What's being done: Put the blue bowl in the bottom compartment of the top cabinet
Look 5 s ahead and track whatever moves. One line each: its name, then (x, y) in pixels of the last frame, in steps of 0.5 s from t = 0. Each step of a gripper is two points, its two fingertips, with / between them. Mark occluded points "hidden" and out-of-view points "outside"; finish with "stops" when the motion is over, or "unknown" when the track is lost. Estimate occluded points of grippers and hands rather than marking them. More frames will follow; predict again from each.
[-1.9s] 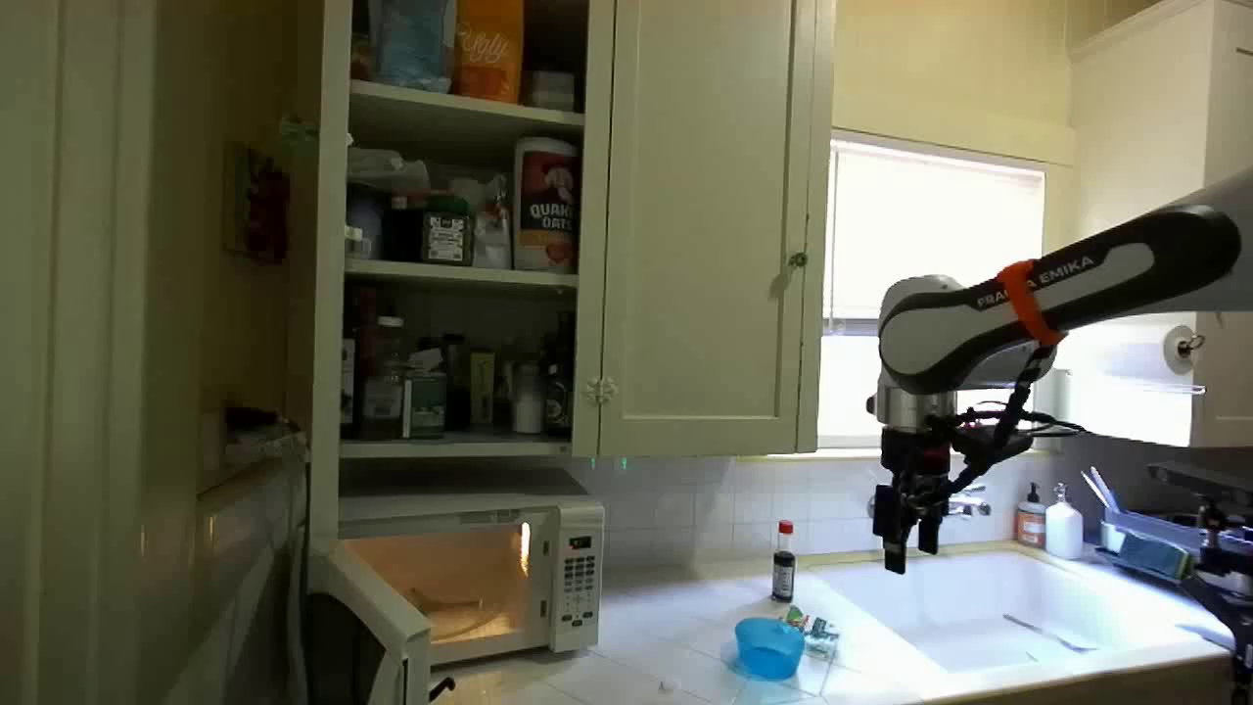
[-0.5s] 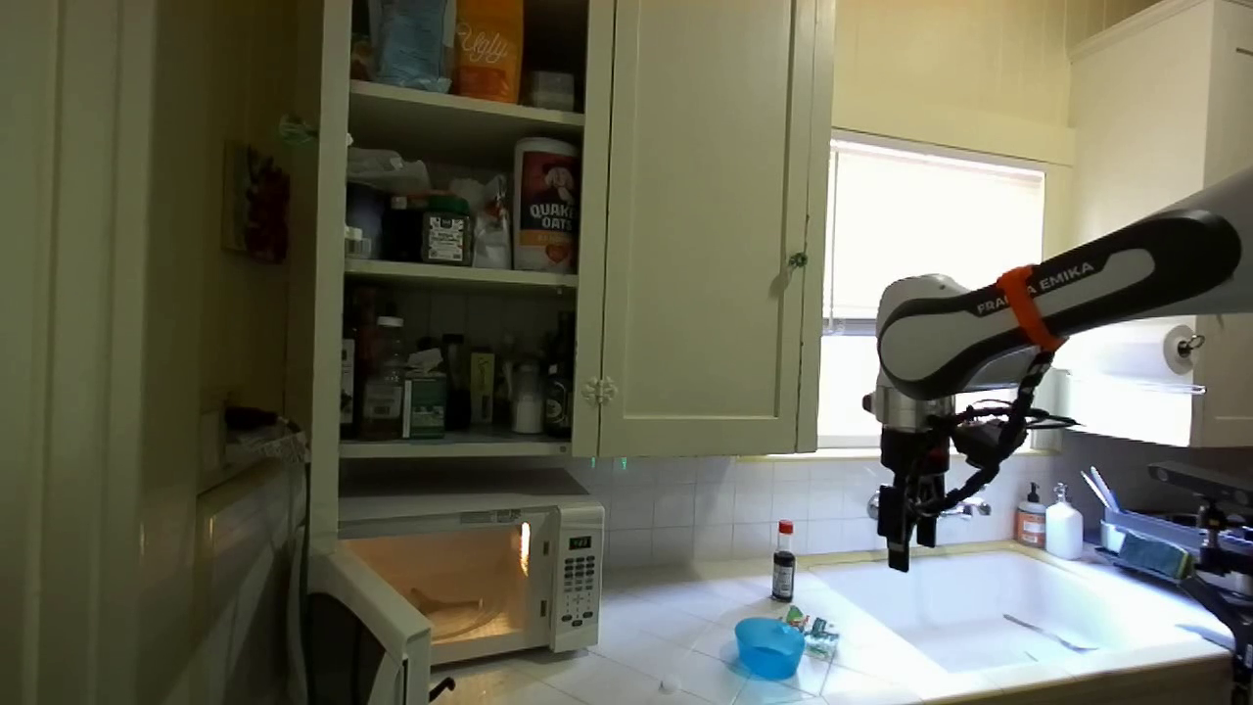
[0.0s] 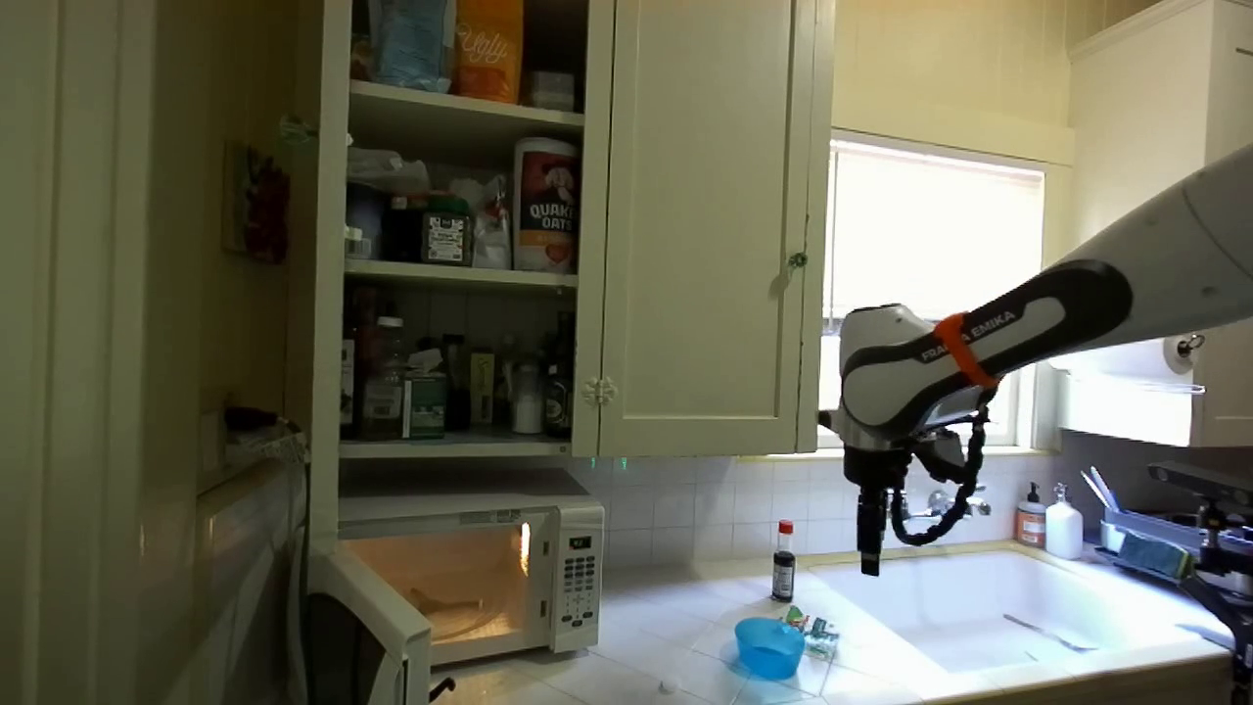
blue bowl: (769, 648) (769, 648) (769, 648) (769, 648) (769, 648) (769, 648) (770, 648) (776, 646) (772, 630) (755, 591) (737, 534)
gripper: (874, 540)/(871, 573) (828, 580)/(833, 612) (832, 583)/(837, 612) (818, 602)/(820, 630) (777, 626)/(774, 654) (776, 649)/(769, 672) (775, 660)/(773, 666) (772, 653)/(771, 654) (772, 646)/(772, 648) (777, 610)/(778, 612) (766, 534)/(768, 536)

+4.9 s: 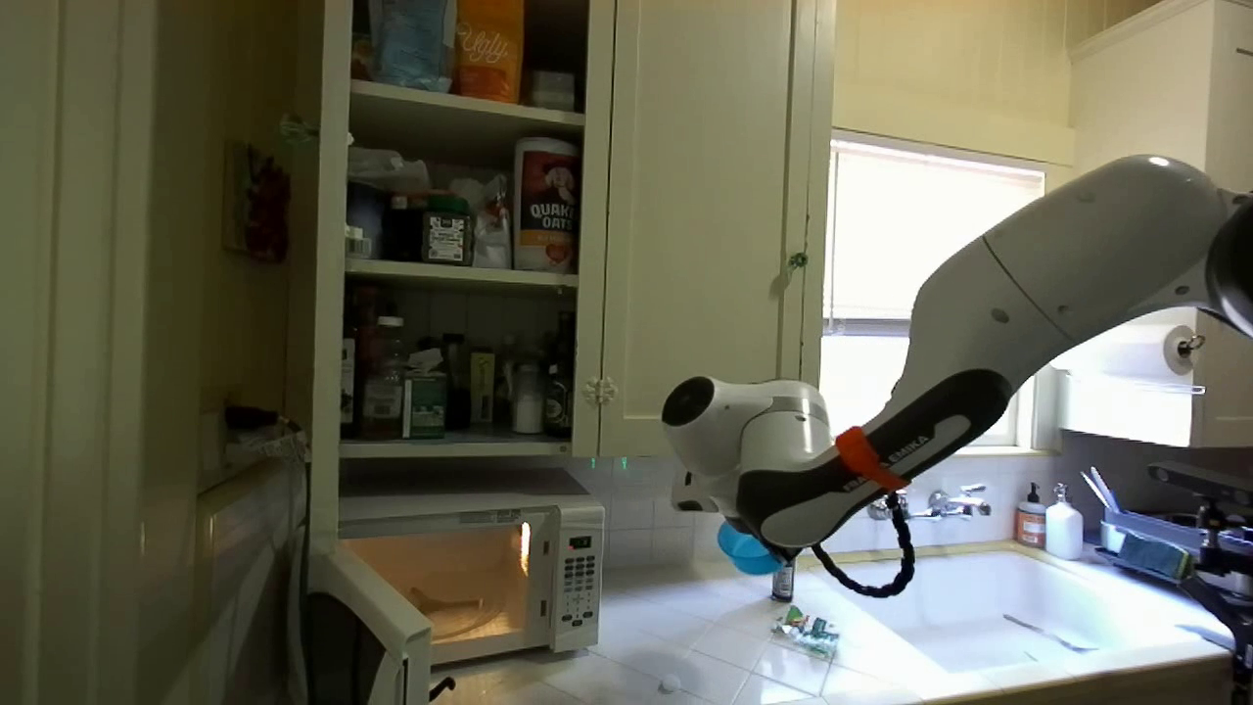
blue bowl: (754, 541) (691, 515) (652, 515) (615, 518) (564, 474) (527, 432) (505, 414) (490, 395) (498, 394) (513, 392) (519, 395)
gripper: (780, 554)/(781, 555) (721, 522)/(723, 523) (698, 543)/(700, 544) (673, 536)/(675, 537) (592, 484)/(594, 485) (561, 436)/(562, 437) (535, 427)/(537, 429) (515, 414)/(516, 415) (524, 405)/(525, 406) (531, 409)/(532, 410) (536, 414)/(536, 415)

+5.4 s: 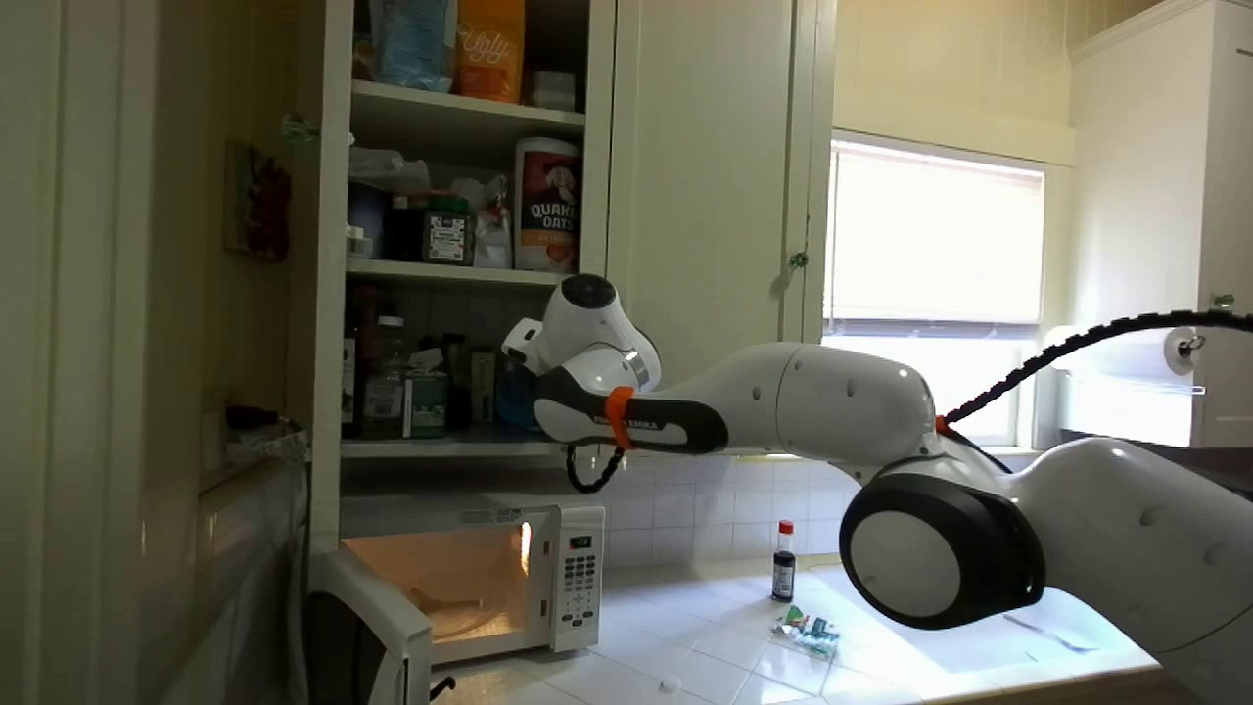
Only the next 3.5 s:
gripper: (541, 419)/(541, 421) (541, 424)/(542, 426) (543, 431)/(544, 432) (542, 426)/(548, 439) (536, 415)/(557, 447) (515, 393)/(541, 432) (479, 366)/(507, 407) (544, 358)/(559, 395)

